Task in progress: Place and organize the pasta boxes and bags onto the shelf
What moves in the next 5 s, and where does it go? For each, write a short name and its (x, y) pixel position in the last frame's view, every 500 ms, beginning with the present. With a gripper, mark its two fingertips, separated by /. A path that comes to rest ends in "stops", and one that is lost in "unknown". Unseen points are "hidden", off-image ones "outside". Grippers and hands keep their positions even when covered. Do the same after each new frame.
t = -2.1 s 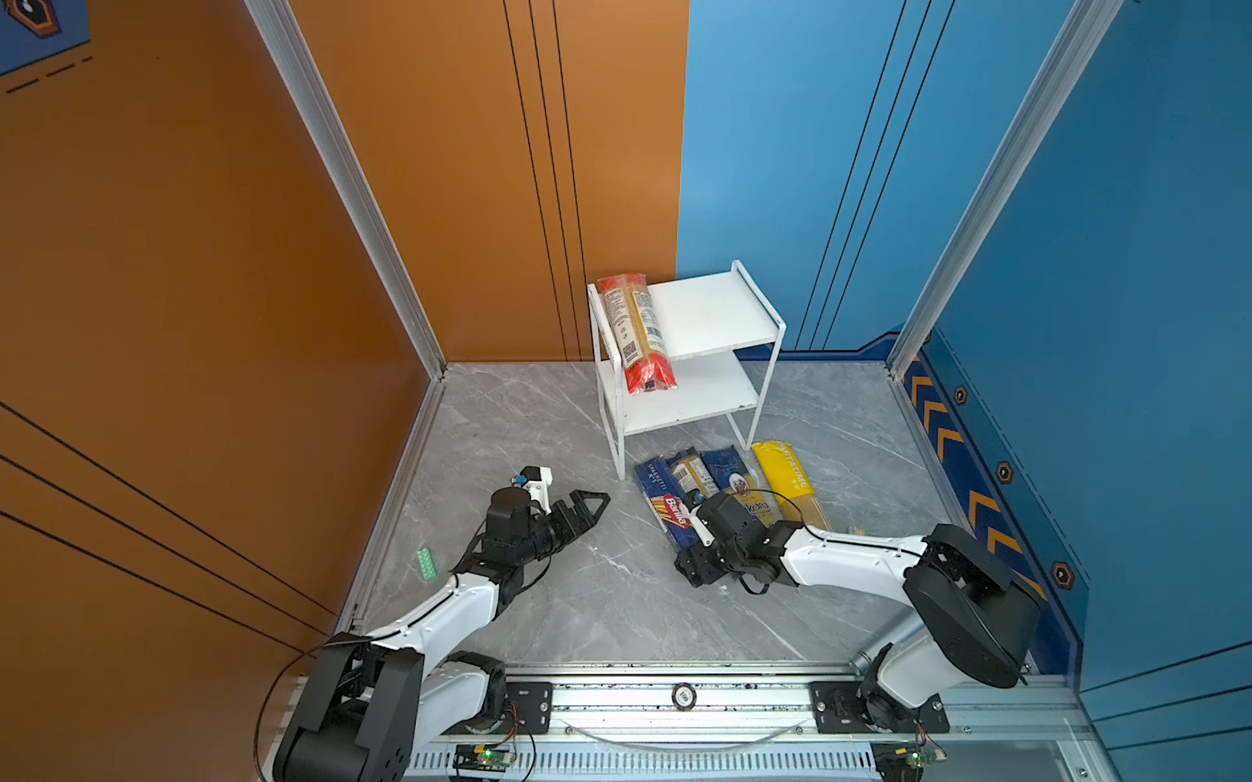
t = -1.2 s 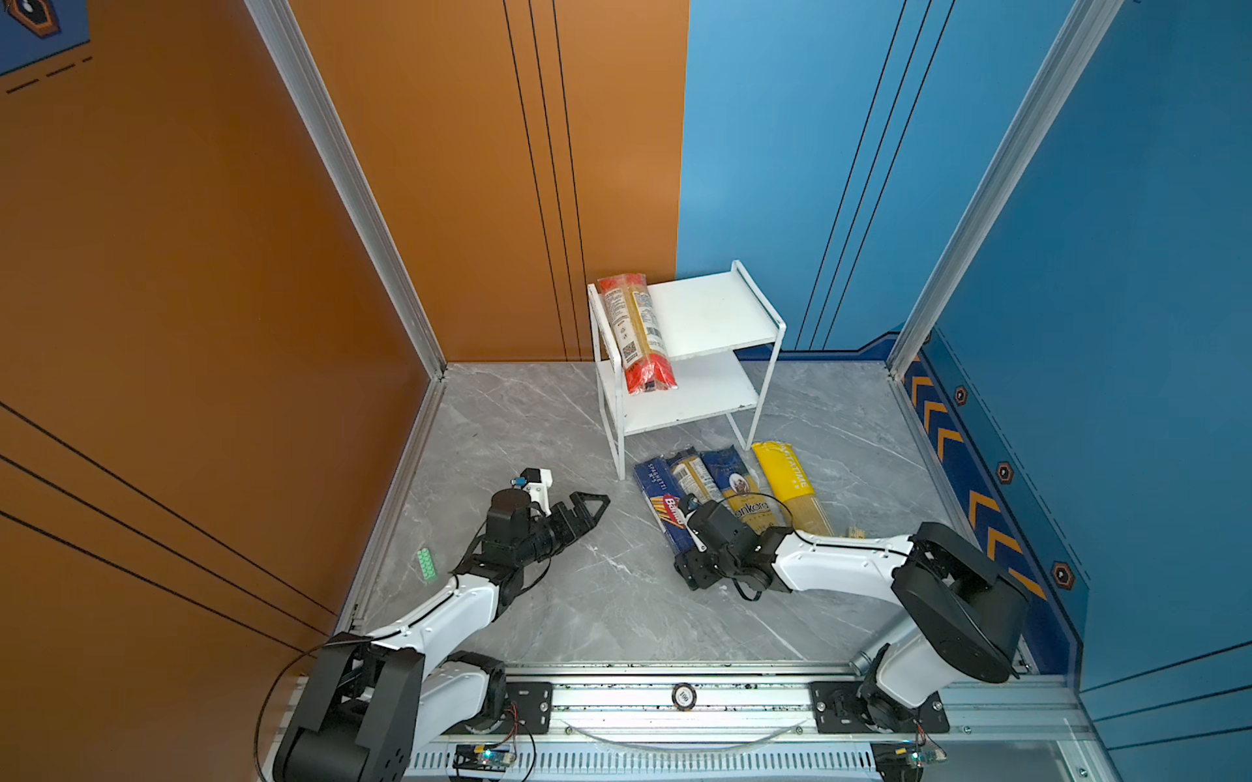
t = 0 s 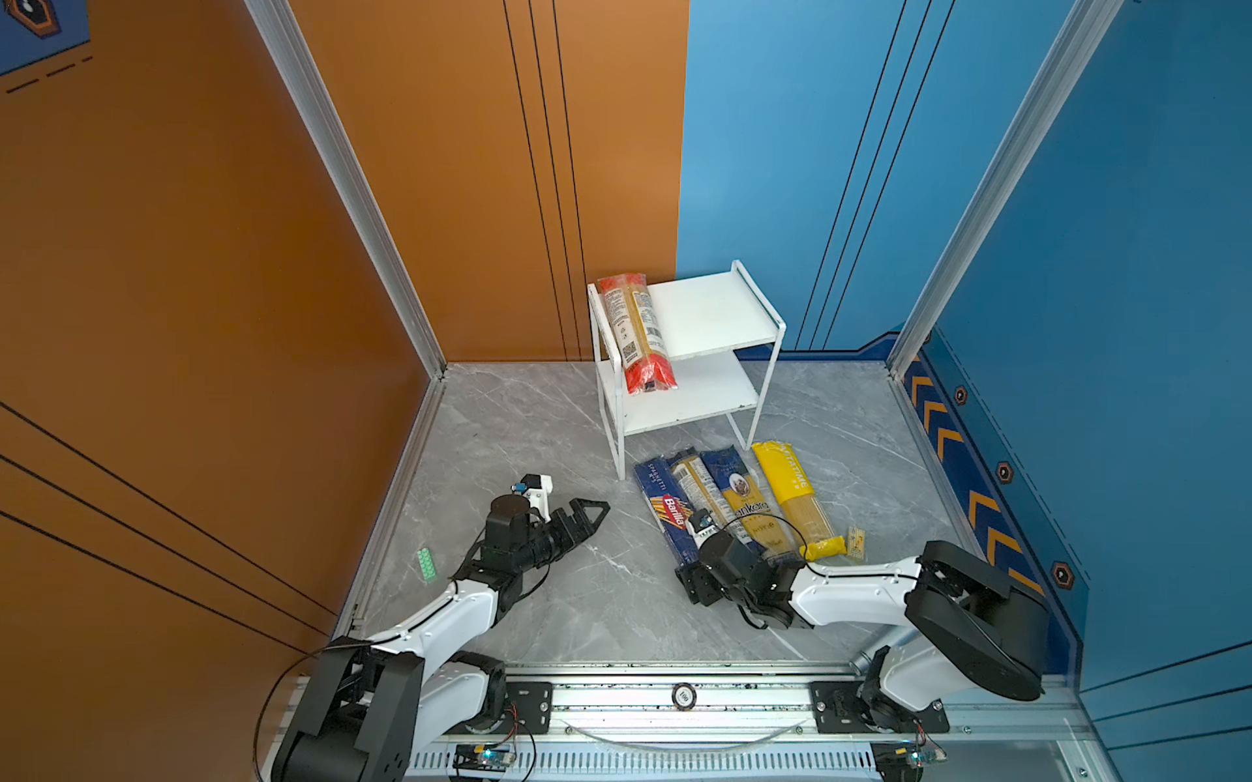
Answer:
blue Barilla spaghetti bag: (671, 516) (671, 516) (671, 516) (671, 516) (671, 516) (671, 516) (671, 516) (673, 518) (677, 522) (681, 526) (692, 531)
robot's right gripper: (681, 574)/(712, 556) (682, 577)/(714, 560) (678, 575)/(710, 560) (676, 572)/(707, 559) (679, 569)/(707, 559) (683, 567)/(706, 560) (683, 567)/(704, 560) (683, 568)/(702, 561) (693, 576)/(711, 569) (700, 576)/(717, 569) (716, 578)/(732, 571)

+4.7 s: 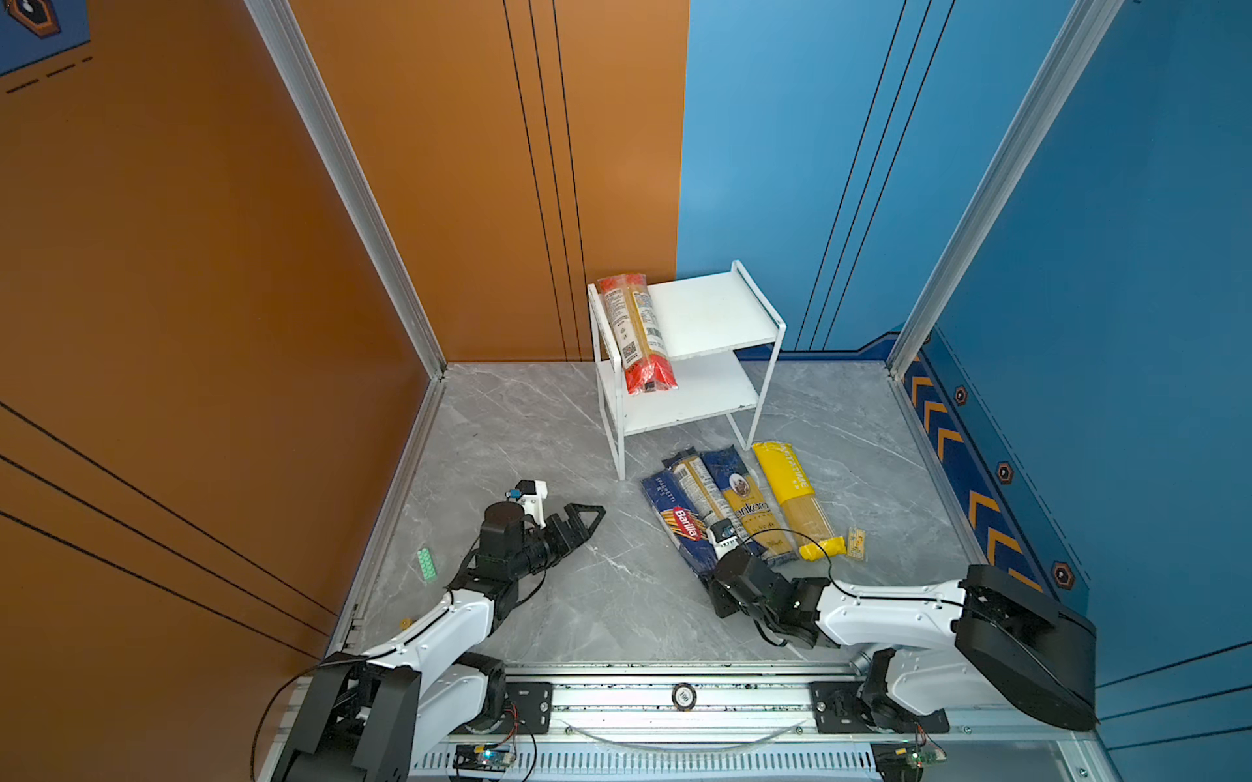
blue Barilla spaghetti bag: (683, 528) (698, 534) (702, 536) (707, 529) (711, 522) (716, 512) (727, 500) (743, 484) (763, 467) (779, 444) (779, 436)
robot's right gripper: (705, 576)/(721, 569) (724, 580)/(739, 573) (729, 578)/(744, 570) (735, 570)/(750, 562) (739, 563)/(754, 555) (743, 554)/(759, 546) (752, 545)/(769, 536) (772, 533)/(791, 525) (788, 519)/(808, 512) (800, 500)/(822, 495) (803, 495)/(825, 490)

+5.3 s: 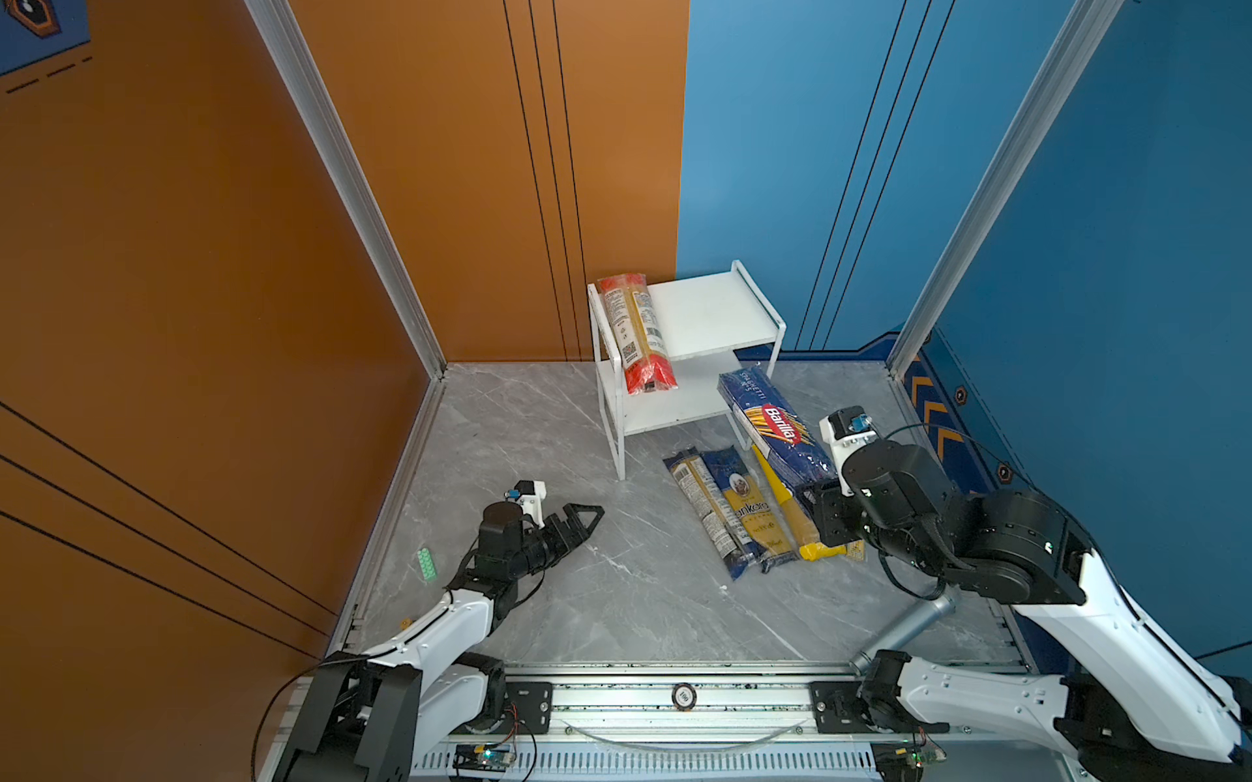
blue Barilla spaghetti bag: (779, 432) (773, 420) (768, 409) (761, 397) (752, 383) (743, 369) (738, 355) (738, 346) (733, 340) (725, 332) (722, 321)
robot's right gripper: (802, 489)/(824, 484) (800, 477)/(822, 471) (795, 466)/(817, 460) (787, 453)/(809, 446) (775, 440)/(796, 434) (765, 428)/(786, 422) (761, 411)/(783, 407) (754, 402)/(775, 398) (748, 396)/(769, 393) (740, 386)/(761, 384) (736, 376)/(756, 375)

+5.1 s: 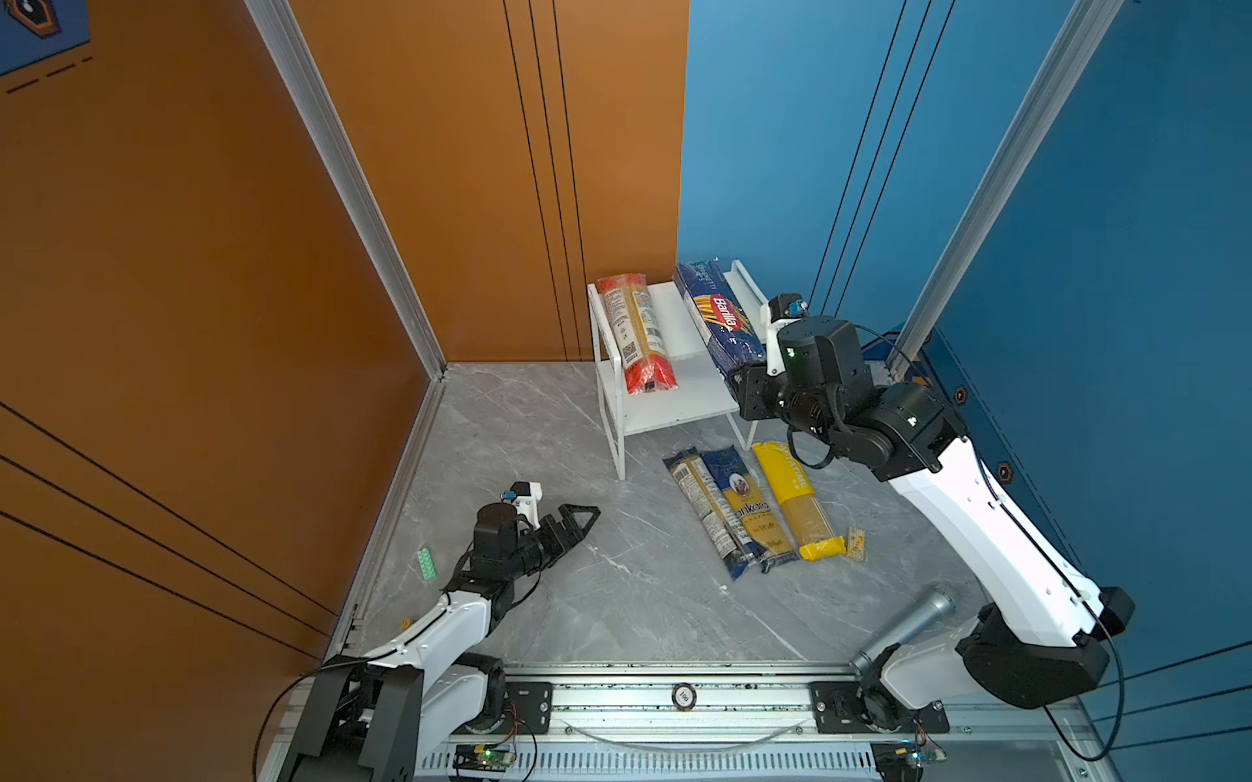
blue Barilla spaghetti bag: (722, 319) (720, 317) (710, 317) (702, 317) (696, 316) stops
robot's right gripper: (735, 374)/(755, 372) (732, 368)/(752, 367) (722, 367)/(741, 366) (712, 366)/(731, 365) (708, 363)/(727, 362) (699, 362)/(718, 361) stops

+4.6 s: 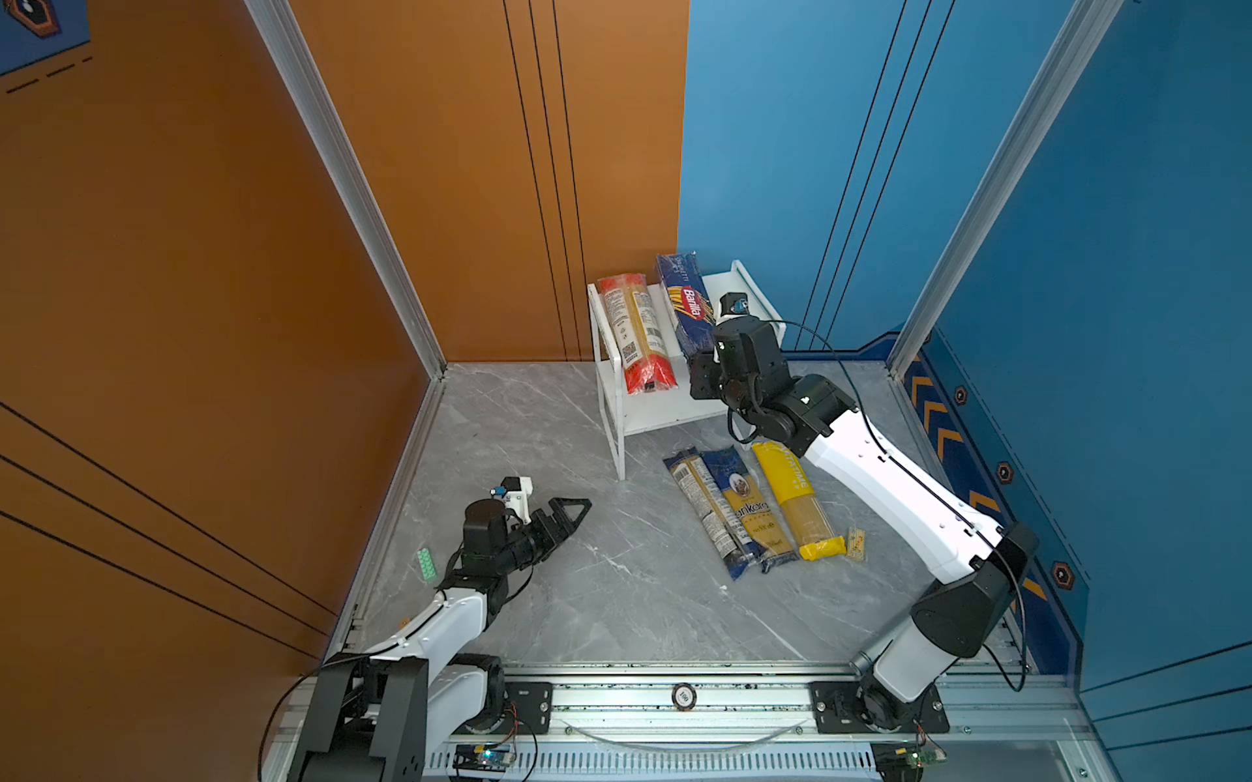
robot's right gripper: (695, 357)/(714, 356) (695, 357)/(714, 356) (695, 357)/(714, 357) (690, 353)/(712, 353) (689, 347)/(712, 347) (689, 346)/(712, 347) (685, 343)/(714, 344) (683, 336)/(717, 336) (682, 336)/(717, 335) (703, 327)/(740, 326) (716, 359)/(754, 355)

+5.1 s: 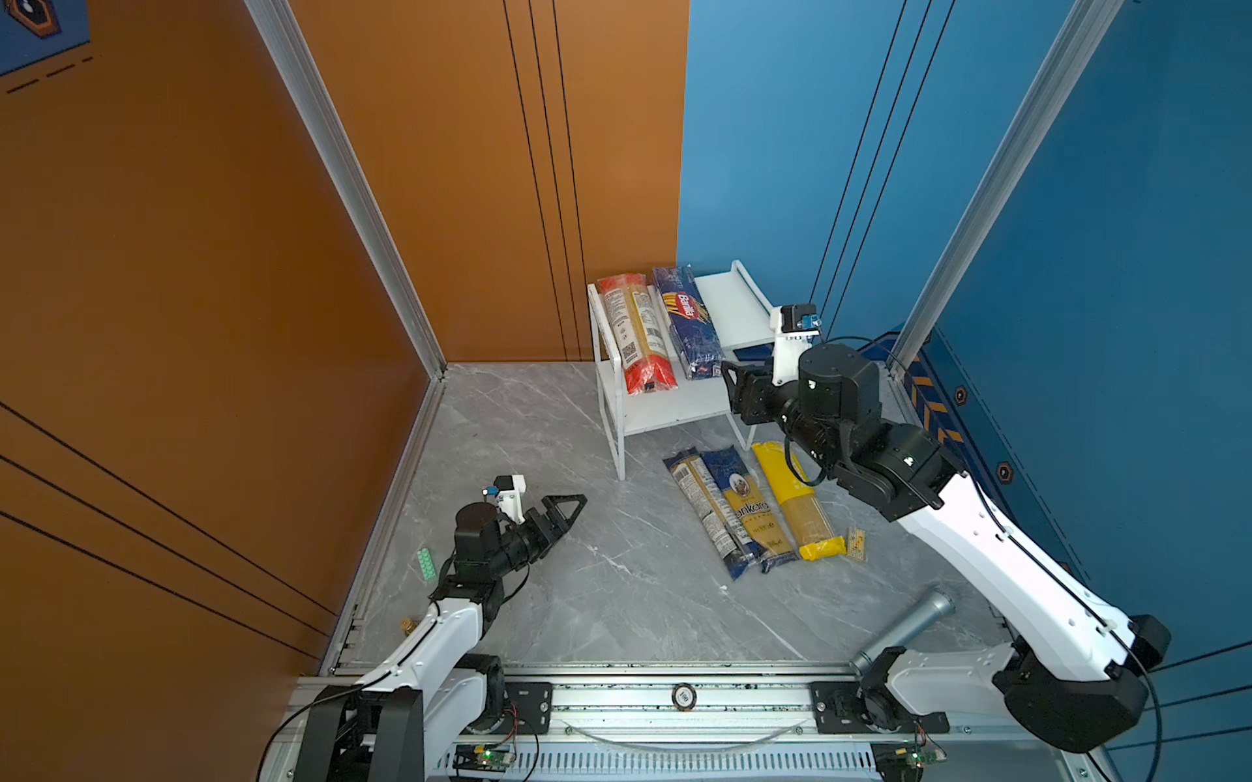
robot's right gripper: (726, 365)/(765, 361) (738, 401)/(776, 394) (738, 437)/(775, 427) (723, 475)/(758, 461) (720, 509)/(756, 494) (718, 520)/(756, 506) (716, 531)/(753, 518) (713, 543)/(749, 532) stops

